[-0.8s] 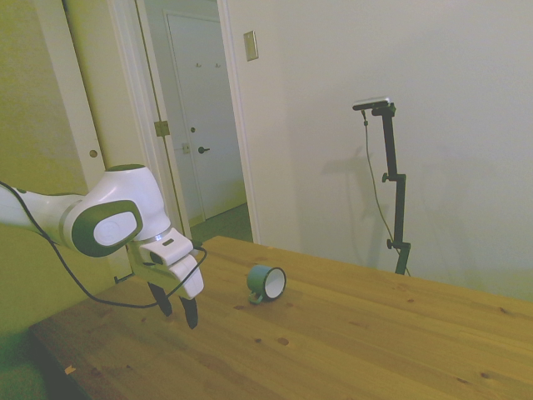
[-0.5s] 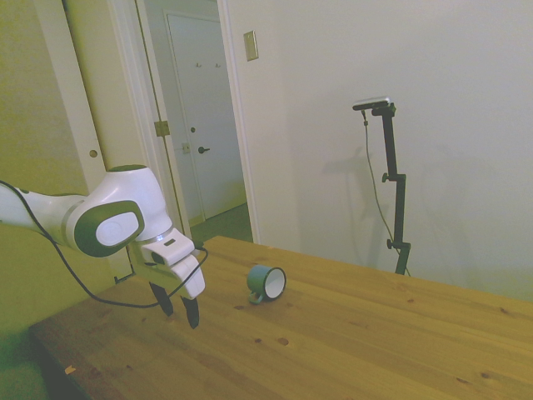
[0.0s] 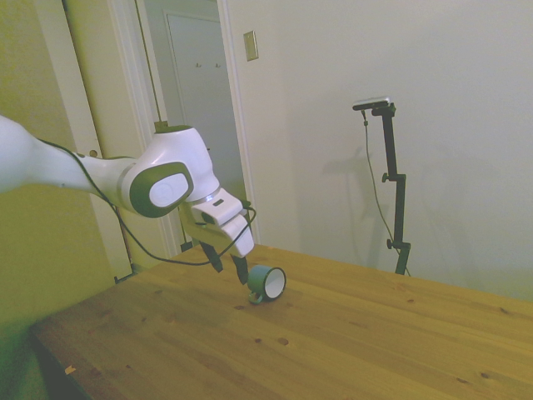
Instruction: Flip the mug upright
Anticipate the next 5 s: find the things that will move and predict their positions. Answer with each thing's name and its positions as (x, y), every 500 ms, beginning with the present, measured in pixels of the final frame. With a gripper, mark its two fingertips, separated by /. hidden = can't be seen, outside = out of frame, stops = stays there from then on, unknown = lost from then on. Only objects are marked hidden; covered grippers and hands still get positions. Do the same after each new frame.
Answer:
gripper: (244, 284)/(222, 272) (277, 274)/(254, 263) (307, 269)/(283, 257) (290, 274)/(267, 260) (287, 278)/(263, 264) (283, 279)/(261, 262) (279, 285)/(257, 266) (271, 280)/(250, 261) (268, 281)/(247, 262) (264, 279)/(243, 260) (262, 278)/(244, 261)

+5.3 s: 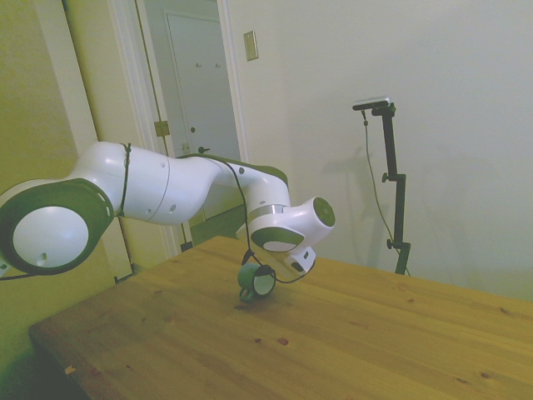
green enamel mug: (257, 281) (255, 277) (253, 272) (248, 265) (237, 256) (237, 259) (251, 268) (260, 276) (265, 283) stops
gripper: (260, 276)/(246, 264) (254, 272)/(250, 268) (250, 267)/(250, 266) (244, 253)/(244, 253) (229, 241)/(229, 241) (232, 246)/(232, 246) (246, 256)/(246, 256) (254, 263)/(254, 263) (257, 268)/(257, 268) (258, 269)/(257, 269) (260, 266)/(250, 266)

